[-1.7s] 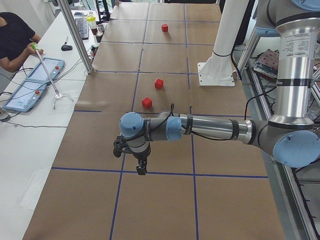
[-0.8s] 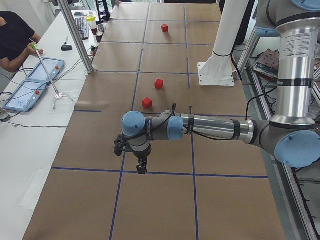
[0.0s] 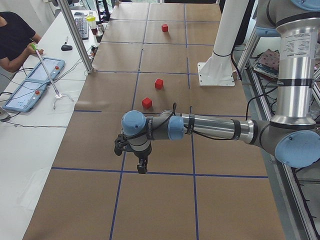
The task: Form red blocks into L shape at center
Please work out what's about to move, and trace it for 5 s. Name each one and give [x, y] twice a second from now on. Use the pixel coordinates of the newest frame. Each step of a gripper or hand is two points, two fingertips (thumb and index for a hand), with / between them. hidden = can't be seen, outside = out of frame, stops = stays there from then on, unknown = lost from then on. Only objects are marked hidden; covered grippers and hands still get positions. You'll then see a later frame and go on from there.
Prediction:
red cube: [165, 28] [165, 28] [165, 28] [165, 28] [165, 28] [164, 28] [164, 27] [163, 27] [165, 44] [167, 56] [167, 66]
robot's right gripper: [168, 4]/[169, 0] [167, 9]/[168, 5] [169, 18]/[167, 14] [167, 23]/[165, 19] [166, 27]/[164, 23] [166, 31]/[164, 27] [166, 31]/[165, 28] [165, 31]/[164, 28] [166, 46]/[166, 43] [164, 63]/[164, 60] [165, 71]/[166, 68]

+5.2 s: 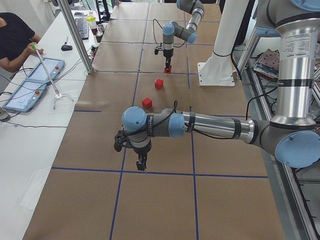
robot's left gripper: [144, 167]/[148, 150] [144, 167]/[148, 150] [144, 168]/[148, 150] [144, 166]/[147, 149] [141, 152]/[148, 136] [143, 121]/[151, 109] [151, 94]/[158, 83] [159, 86]/[165, 77] [159, 86]/[164, 78] [157, 87]/[162, 79] [157, 88]/[161, 81]
robot's right gripper: [166, 72]/[167, 69] [168, 73]/[168, 70] [168, 73]/[169, 69] [167, 71]/[168, 65] [166, 58]/[167, 54] [167, 49]/[168, 45] [167, 47]/[168, 43] [166, 45]/[167, 41] [165, 43]/[166, 39] stops

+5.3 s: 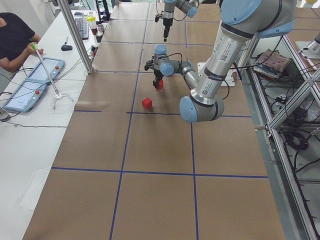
red cube: [159, 84] [159, 80] [160, 76] [160, 73] [162, 72] [163, 72] stops
robot's left gripper: [156, 88]/[160, 83] [156, 86]/[159, 81] [157, 79]/[158, 74] [159, 76]/[160, 72] [161, 76]/[162, 72] stops

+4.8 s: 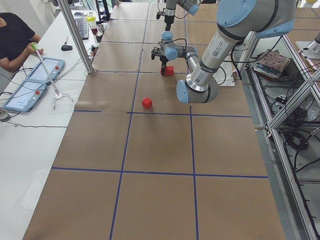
hand on the left: [35, 44]/[37, 50] [27, 39]/[28, 43] [19, 34]/[19, 37] [11, 32]/[12, 32] [9, 32]/[10, 31] [20, 36]/[22, 39] [33, 45]/[37, 52] [33, 43]/[37, 49] stops
robot's left gripper: [163, 75]/[163, 70] [163, 75]/[164, 70] [162, 74]/[163, 67] [153, 71]/[155, 63] [143, 81]/[148, 73] [137, 95]/[144, 88] [139, 103]/[146, 95] [142, 104]/[149, 96] [143, 105]/[150, 98] [145, 106]/[151, 99] [146, 105]/[151, 100]

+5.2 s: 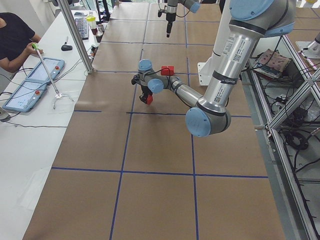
red cube: [148, 99] [151, 89] [157, 81] [166, 76] [166, 76] [166, 76] stops
robot's left gripper: [146, 103]/[150, 98] [147, 92]/[149, 87] [159, 85]/[157, 80] [169, 81]/[165, 77] [170, 79]/[164, 76] [169, 78]/[162, 77] [169, 78]/[162, 77] [168, 77]/[161, 76] stops

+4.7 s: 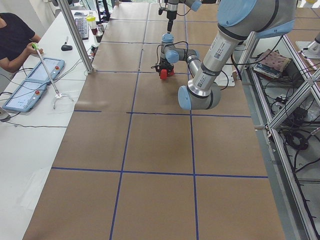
robot's left gripper: [166, 76]/[160, 76] [166, 76]/[160, 76] [168, 76]/[160, 76] [171, 74]/[160, 73] [169, 69]/[157, 68] [167, 67]/[156, 64] [165, 76]/[156, 70] [162, 90]/[156, 80] [154, 108]/[151, 96] [143, 133]/[145, 119] [141, 161]/[145, 145]
robot's right gripper: [168, 36]/[170, 33] [168, 36]/[170, 33] [168, 36]/[170, 33] [169, 36]/[170, 33] [168, 36]/[170, 32] [165, 32]/[168, 28] [159, 24]/[162, 21] [155, 18]/[159, 15] [156, 13]/[159, 10] [157, 8]/[159, 5] [159, 4]/[161, 1]

